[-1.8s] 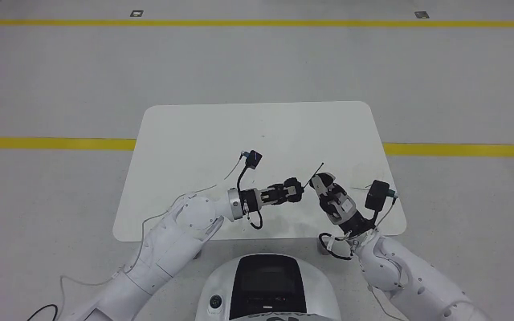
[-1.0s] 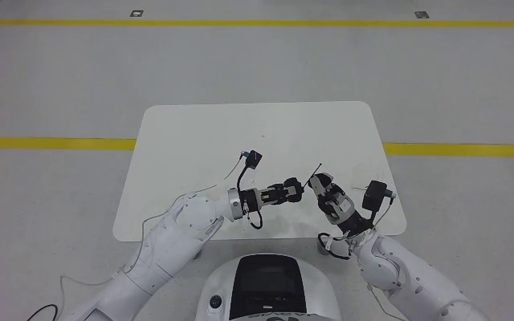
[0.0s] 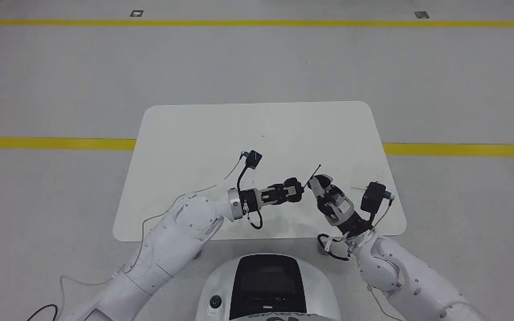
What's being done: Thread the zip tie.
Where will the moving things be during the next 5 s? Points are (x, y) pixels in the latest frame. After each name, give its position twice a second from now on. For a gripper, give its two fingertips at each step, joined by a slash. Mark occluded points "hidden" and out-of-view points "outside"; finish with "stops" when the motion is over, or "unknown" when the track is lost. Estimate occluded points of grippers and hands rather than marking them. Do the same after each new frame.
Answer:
black zip tie: (311, 177) (310, 178) (312, 177) (316, 174) (321, 177) (326, 181) (326, 182) (320, 187) (317, 187) (314, 185) (310, 183)
robot's right gripper: (310, 177)/(310, 176) (308, 179)/(309, 178) (311, 177)/(311, 177) (315, 174)/(315, 174) (322, 174)/(322, 173) (324, 182)/(324, 182) (322, 182)/(322, 182) (318, 187)/(318, 187) (314, 187)/(314, 187) (310, 184)/(310, 184) (308, 183)/(308, 182)

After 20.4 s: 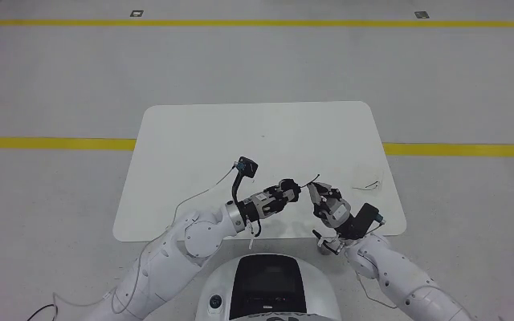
black zip tie: (309, 183) (310, 183) (310, 184) (309, 184) (308, 184) (304, 179) (303, 176) (303, 173) (306, 171) stops
robot's right gripper: (309, 182)/(309, 182) (308, 183)/(309, 182) (303, 205)/(330, 171) (304, 212)/(335, 173) (307, 222)/(340, 178) (304, 220)/(341, 177) (300, 218)/(339, 177) (301, 218)/(347, 179) (301, 213)/(351, 179) (305, 199)/(335, 178) (306, 194)/(322, 182)

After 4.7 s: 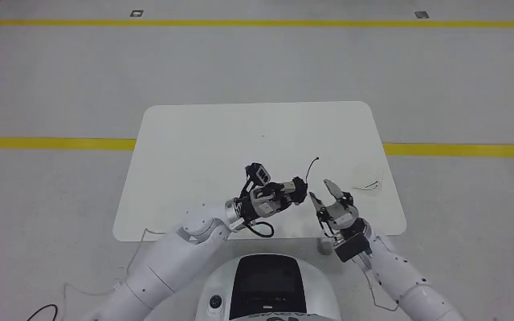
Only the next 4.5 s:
black zip tie: (308, 170) (308, 170) (308, 170) (308, 171) (306, 174) (306, 181) (310, 183) (314, 184) stops
robot's right gripper: (308, 194)/(327, 181) (306, 193)/(317, 184) (303, 191)/(309, 185) (304, 187)/(309, 183) (308, 183)/(308, 183) (313, 182)/(314, 182) (318, 181)/(319, 180) (323, 181)/(323, 181) stops

